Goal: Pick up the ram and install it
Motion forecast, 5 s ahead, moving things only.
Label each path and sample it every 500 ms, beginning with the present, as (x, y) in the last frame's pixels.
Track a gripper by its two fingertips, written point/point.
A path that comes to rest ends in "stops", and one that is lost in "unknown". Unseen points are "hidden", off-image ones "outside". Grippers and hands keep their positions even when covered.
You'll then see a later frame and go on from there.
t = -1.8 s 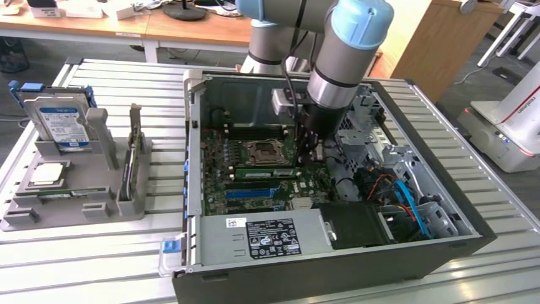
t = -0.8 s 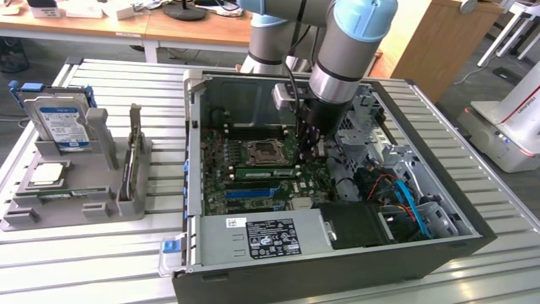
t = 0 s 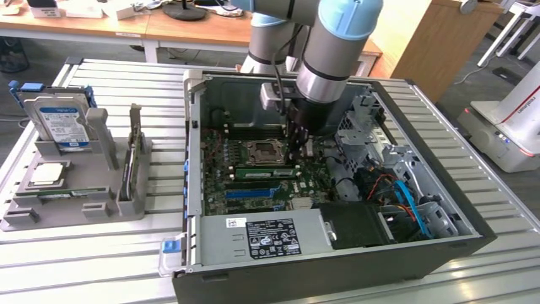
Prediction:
black robot gripper: (292, 164)/(291, 160) (283, 164)/(282, 161) (275, 165)/(274, 161) (268, 165)/(267, 161) (262, 165)/(262, 162) (258, 165)/(258, 162) stops

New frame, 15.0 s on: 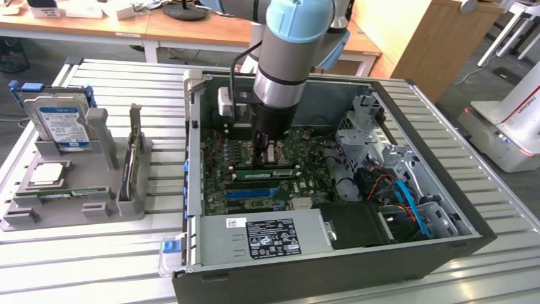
black robot gripper: (257, 170)/(257, 166) (258, 168)/(258, 165) (258, 166)/(258, 163) (259, 165)/(259, 161) (259, 163)/(259, 160) (259, 163)/(259, 160) (259, 163)/(259, 160) (260, 163)/(260, 160) (263, 163)/(263, 160) (269, 163)/(269, 160) (272, 163)/(272, 160)

